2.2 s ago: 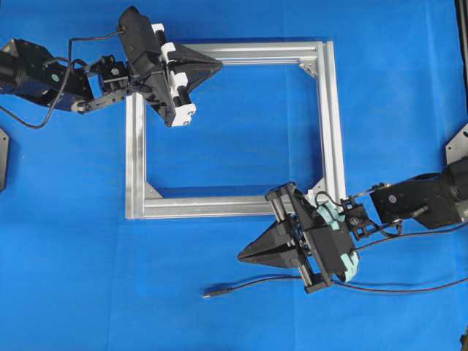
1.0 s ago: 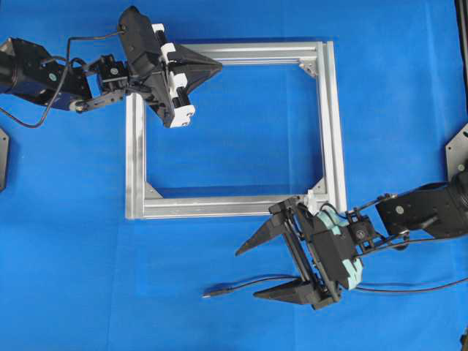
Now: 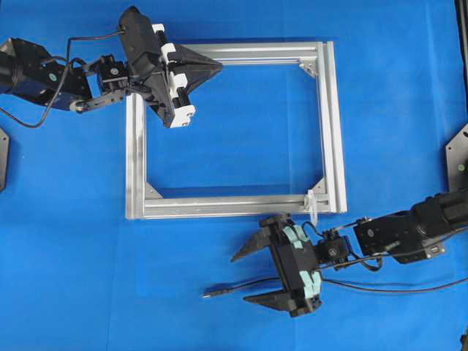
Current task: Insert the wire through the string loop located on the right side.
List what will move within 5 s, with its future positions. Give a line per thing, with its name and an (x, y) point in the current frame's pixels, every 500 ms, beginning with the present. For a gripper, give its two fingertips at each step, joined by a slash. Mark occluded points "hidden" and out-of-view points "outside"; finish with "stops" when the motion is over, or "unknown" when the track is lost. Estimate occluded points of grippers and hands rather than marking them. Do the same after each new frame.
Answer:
black wire with plug: (331, 282) (330, 281) (329, 278) (329, 277) (330, 279) (330, 279) (330, 279) (330, 279) (331, 278) (352, 268) (382, 246)
robot's right gripper: (238, 305)/(227, 259) (239, 298)/(231, 267) (235, 283)/(235, 282) (236, 288)/(235, 286) (239, 292)/(239, 290) (239, 292)/(239, 290) (239, 292)/(239, 291) (239, 292)/(239, 291) (240, 292)/(239, 291) (278, 283)/(278, 281) (350, 251)/(350, 250)

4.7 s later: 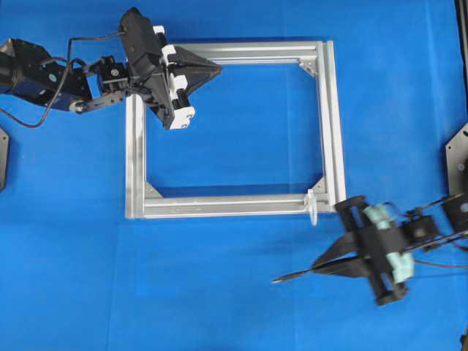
black wire with plug: (364, 262) (393, 236) (392, 216) (390, 209) (389, 208) (389, 208) (389, 208) (388, 208) (375, 212) (369, 212) (367, 212)
robot's left gripper: (217, 71)/(218, 74) (218, 77)/(219, 80) (218, 76)/(219, 79) (218, 78)/(219, 81) (218, 78)/(219, 81) (218, 78)/(219, 81) (218, 78)/(219, 81) (218, 78)/(219, 81) (218, 79)/(219, 82) (219, 81)/(220, 83) (227, 153)/(227, 156)
robot's right gripper: (308, 274)/(308, 273) (367, 244)/(367, 243) (363, 221)/(362, 219) (359, 210)/(359, 209) (359, 209)/(359, 208) (359, 209)/(359, 208) (359, 209)/(358, 208) (358, 209)/(358, 208) (329, 214)/(329, 213) (312, 212)/(312, 211) (312, 212)/(312, 211)

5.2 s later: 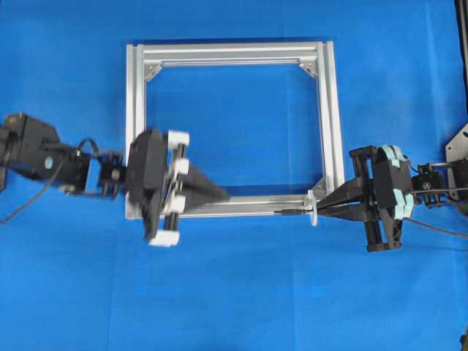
robot's left gripper: (222, 201)/(221, 205) (227, 214)/(226, 217) (286, 215)/(286, 219) (294, 203)/(292, 231) (291, 194)/(288, 243) (288, 191)/(285, 238) (288, 191)/(285, 237) (288, 191)/(285, 237) (288, 193)/(286, 236) (289, 208)/(288, 215) (289, 208)/(288, 215)

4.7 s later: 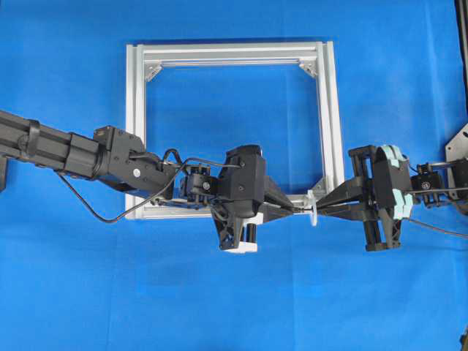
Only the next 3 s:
black wire with plug: (367, 212) (367, 208) (357, 211) (328, 216) (311, 216) (307, 213) (303, 210)
robot's left gripper: (289, 208)/(288, 215) (289, 205)/(289, 212) (281, 205)/(280, 213) (211, 201)/(210, 208) (142, 197)/(141, 204) (123, 195)/(122, 202) (125, 184)/(120, 213)
robot's right gripper: (311, 212)/(311, 211) (316, 230)/(312, 195) (319, 237)/(313, 188) stops

